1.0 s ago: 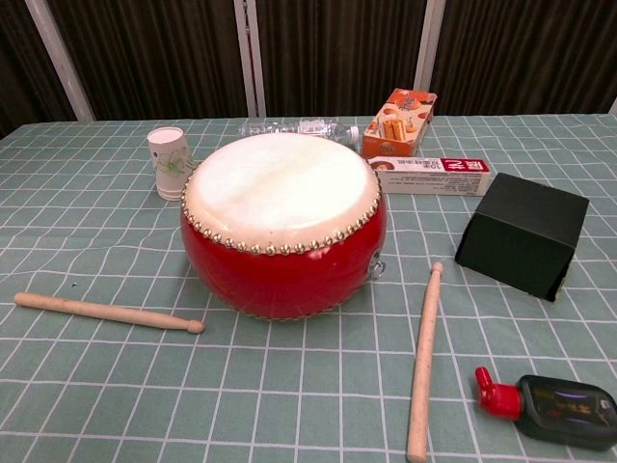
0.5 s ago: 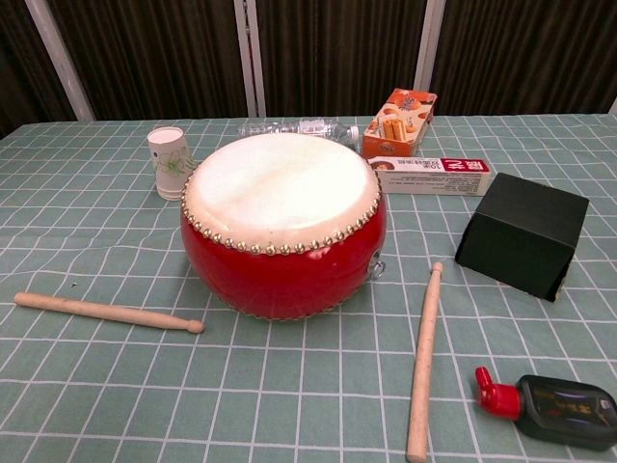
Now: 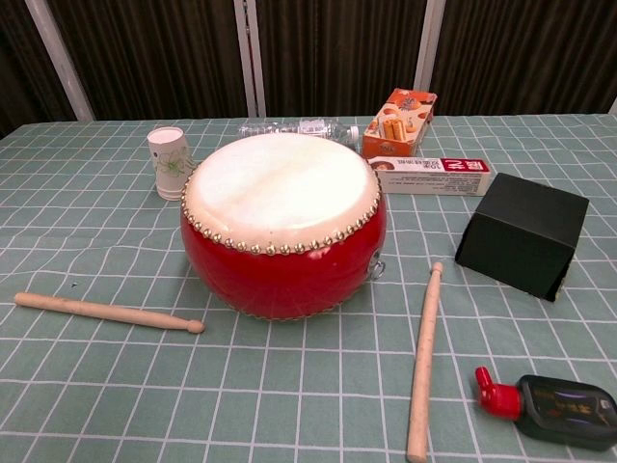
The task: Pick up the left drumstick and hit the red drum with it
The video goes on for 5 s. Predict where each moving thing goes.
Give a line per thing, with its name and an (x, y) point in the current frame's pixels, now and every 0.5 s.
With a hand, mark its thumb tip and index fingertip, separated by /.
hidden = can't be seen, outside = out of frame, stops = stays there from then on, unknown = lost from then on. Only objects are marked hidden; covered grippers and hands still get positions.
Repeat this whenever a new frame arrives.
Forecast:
wooden drumstick: (109, 313) (109, 313) (109, 313) (109, 312) (110, 314) (118, 290) (92, 150) (168, 35) (148, 172) (157, 101) (191, 7)
left robot hand: outside (0, 285)/(2, 251) (42, 307)/(52, 281) (67, 309)/(74, 288) (74, 313)/(80, 298) (75, 290)/(79, 275) (28, 158)/(30, 138) (120, 62)/(85, 42) (106, 189)/(109, 170) (116, 120)/(113, 94) (144, 38)/(114, 16)

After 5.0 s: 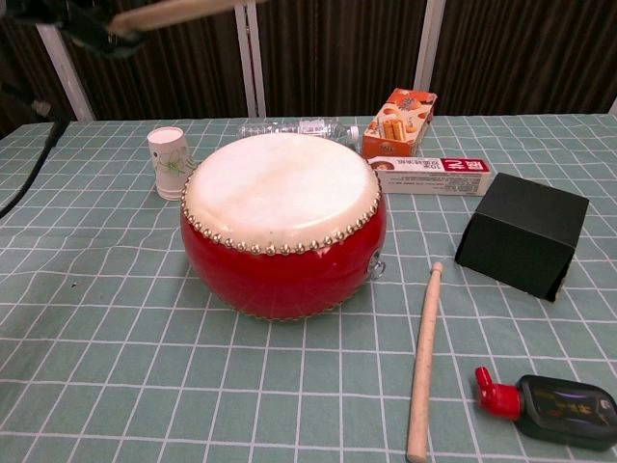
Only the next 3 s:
wooden drumstick: (191, 7) (108, 202) (98, 142) (84, 227) (109, 287) (147, 305) (149, 305)
left robot hand: (144, 38)/(114, 16) (73, 220)/(74, 201) (58, 161)/(57, 136) (44, 232)/(47, 212) (55, 279)/(72, 255) (49, 225)/(68, 182) (40, 139)/(29, 82)

